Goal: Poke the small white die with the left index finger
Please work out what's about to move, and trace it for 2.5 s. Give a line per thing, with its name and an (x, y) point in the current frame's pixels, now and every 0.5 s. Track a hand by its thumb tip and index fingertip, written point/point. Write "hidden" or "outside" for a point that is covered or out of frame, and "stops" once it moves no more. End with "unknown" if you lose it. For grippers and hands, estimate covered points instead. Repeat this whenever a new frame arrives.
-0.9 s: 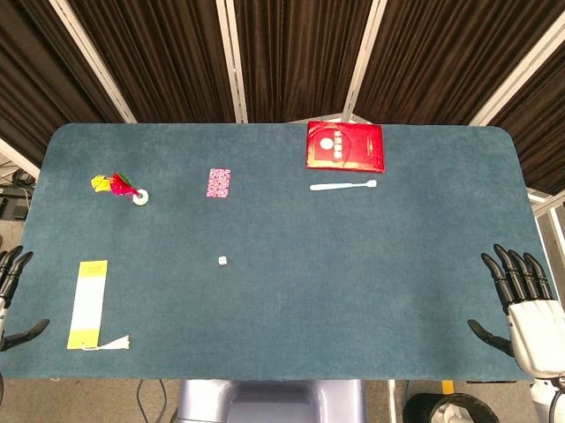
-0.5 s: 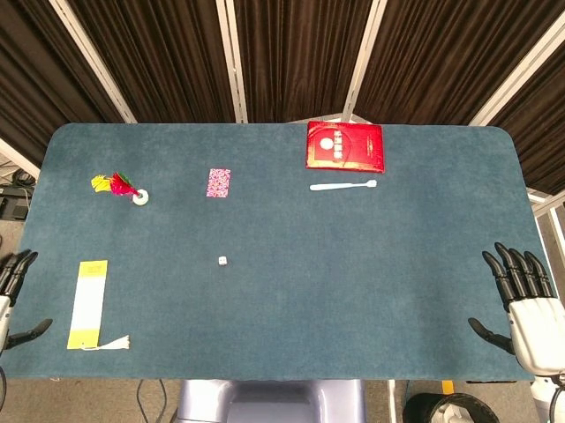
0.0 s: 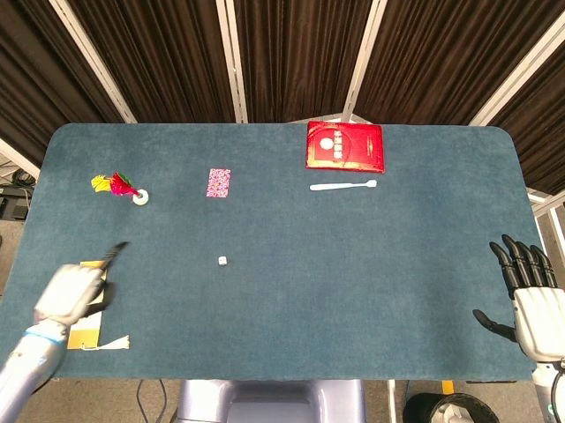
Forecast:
left hand: (111, 284)/(127, 242) (184, 282)/(202, 250) (202, 287)/(220, 258) (204, 287)/(221, 258) (195, 287)/(211, 255) (176, 278)/(189, 244)
right hand: (474, 311)/(491, 243) (481, 302)/(500, 233) (483, 299)/(504, 231) (484, 299)/(504, 231) (483, 299)/(503, 231) (480, 300)/(499, 232)

